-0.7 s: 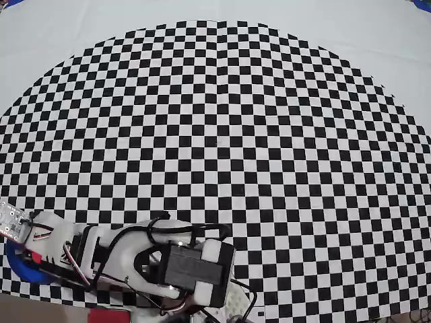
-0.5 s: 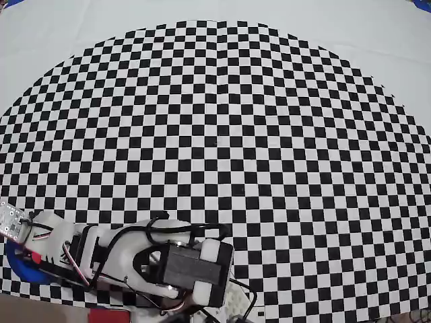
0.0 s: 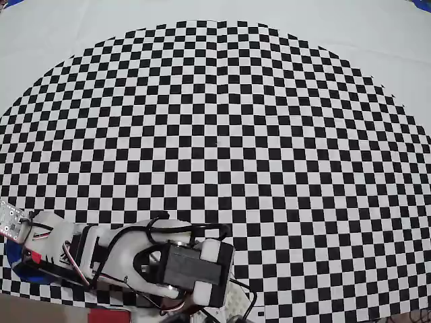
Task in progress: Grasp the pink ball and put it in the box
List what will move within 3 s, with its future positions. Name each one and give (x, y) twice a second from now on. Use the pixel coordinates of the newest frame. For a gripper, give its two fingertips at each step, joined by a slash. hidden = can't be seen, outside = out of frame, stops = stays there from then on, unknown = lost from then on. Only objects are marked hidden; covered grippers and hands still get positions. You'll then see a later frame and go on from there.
gripper: (8, 224)/(6, 248) (2, 177)/outside (77, 79)/(77, 79) (190, 90)/(190, 90) (208, 119)/(208, 119) (216, 140)/(216, 140) (216, 141)/(216, 141)

